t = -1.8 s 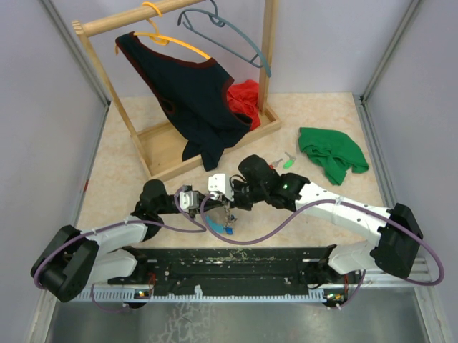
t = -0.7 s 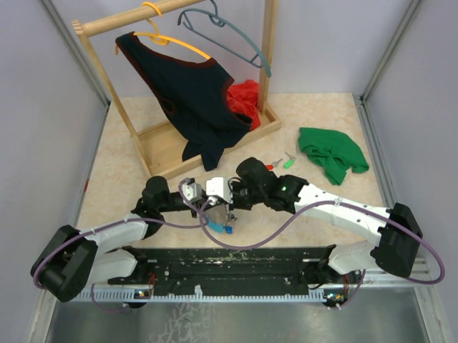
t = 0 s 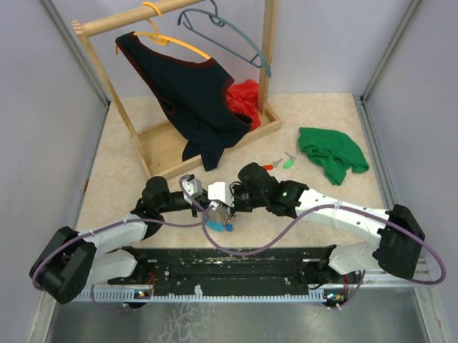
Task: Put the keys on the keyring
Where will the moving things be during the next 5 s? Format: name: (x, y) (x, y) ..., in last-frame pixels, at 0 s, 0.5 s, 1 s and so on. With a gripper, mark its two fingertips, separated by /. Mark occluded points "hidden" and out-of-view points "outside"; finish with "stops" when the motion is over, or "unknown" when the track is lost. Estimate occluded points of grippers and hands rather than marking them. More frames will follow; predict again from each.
large keyring with blue handle and keys: (220, 214) (220, 212) (227, 209) stops
robot's left gripper: (223, 199)/(223, 199) (220, 197)/(220, 197) (219, 191)/(220, 193) (222, 194)/(223, 201) (228, 197)/(229, 207) (233, 199)/(233, 206) (234, 205)/(234, 205) (232, 200)/(232, 200) (230, 198)/(230, 198) (228, 197)/(228, 198) (228, 198)/(229, 204)
robot's right gripper: (228, 203)/(228, 202) (225, 202)/(225, 202) (229, 198)/(229, 198) (234, 202)/(234, 201) (235, 202)/(235, 202) (235, 203)/(235, 202) (235, 203)/(235, 203) (238, 203)/(238, 203) (234, 205)/(234, 204) stops

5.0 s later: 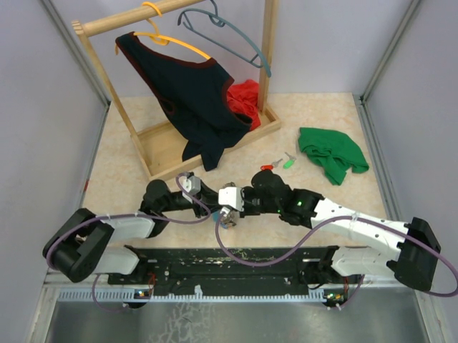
robot's left gripper: (228, 199)/(229, 205) (232, 201)/(232, 208) (234, 206)/(234, 206) (228, 199)/(228, 199) (226, 196)/(226, 196) (225, 197)/(225, 197) (233, 197)/(233, 197) (240, 187)/(242, 191) (193, 162)/(213, 170) (160, 168)/(183, 172) (162, 172)/(185, 178)
robot's right gripper: (235, 202)/(235, 201) (235, 204)/(235, 203) (235, 205)/(235, 204) (236, 203)/(236, 203) (235, 203)/(235, 202) (237, 205)/(239, 199) (245, 195)/(261, 184) (258, 184)/(280, 176) (282, 179)/(309, 176) (303, 177)/(331, 178) (306, 179)/(333, 181)

